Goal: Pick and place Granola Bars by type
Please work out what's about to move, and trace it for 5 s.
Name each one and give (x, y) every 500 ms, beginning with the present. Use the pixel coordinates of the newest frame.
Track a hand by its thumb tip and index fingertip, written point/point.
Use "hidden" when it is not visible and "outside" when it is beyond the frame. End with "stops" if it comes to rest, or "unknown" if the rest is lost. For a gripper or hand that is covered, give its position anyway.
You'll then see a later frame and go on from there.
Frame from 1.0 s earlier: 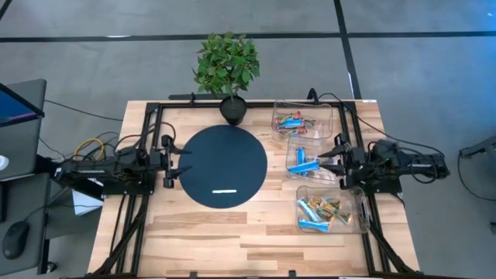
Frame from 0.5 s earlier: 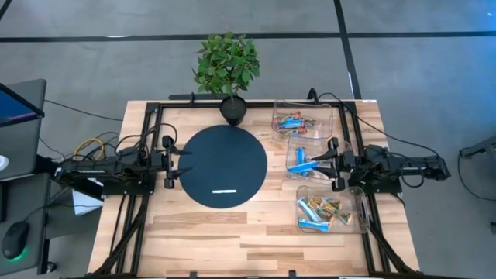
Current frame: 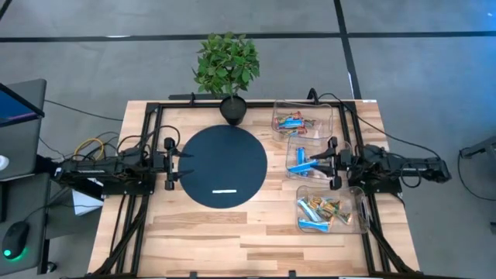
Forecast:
human hand: outside outside outside outside outside outside outside (0, 271)/(3, 258) (0, 252)/(9, 237) (0, 239)/(12, 225) (0, 240)/(11, 226)

